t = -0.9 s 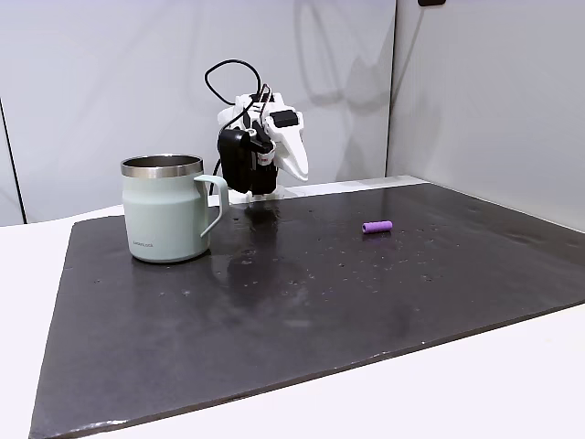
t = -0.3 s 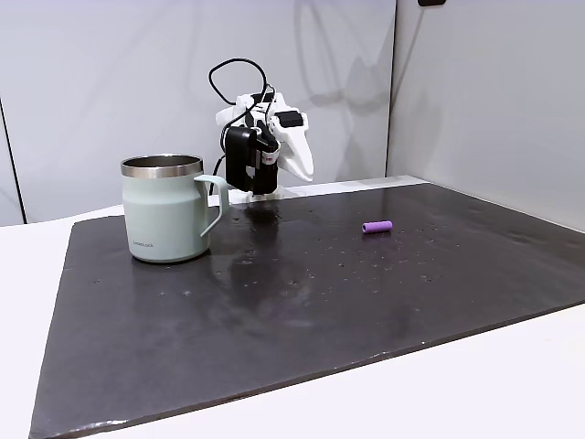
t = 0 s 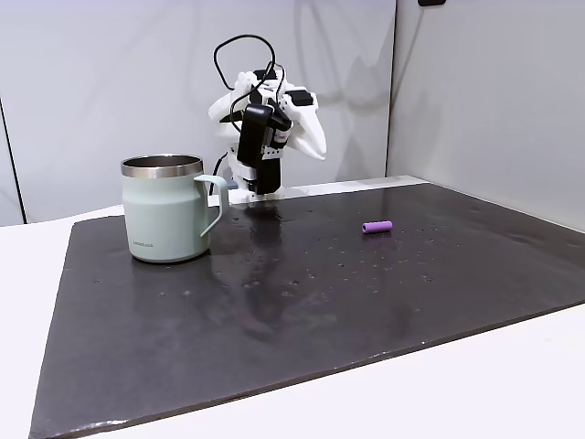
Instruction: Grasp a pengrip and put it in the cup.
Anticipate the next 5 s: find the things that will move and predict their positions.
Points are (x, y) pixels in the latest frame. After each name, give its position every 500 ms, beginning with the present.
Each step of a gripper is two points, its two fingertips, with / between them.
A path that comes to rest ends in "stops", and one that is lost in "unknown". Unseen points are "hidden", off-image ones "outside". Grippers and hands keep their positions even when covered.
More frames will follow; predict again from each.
purple pen grip: (378, 227) (378, 227) (378, 227) (378, 227) (378, 227) (378, 227) (381, 210) (387, 170) (370, 110) (254, 95) (196, 111)
white robot gripper: (324, 156)/(322, 159) (355, 104)/(352, 107) (381, 117)/(371, 121) (388, 169)/(376, 168) (385, 216)/(374, 204) (381, 229)/(374, 220) (384, 215)/(378, 209) (391, 172)/(384, 169) (373, 110)/(368, 109) (254, 95)/(254, 95) (194, 111)/(197, 110)

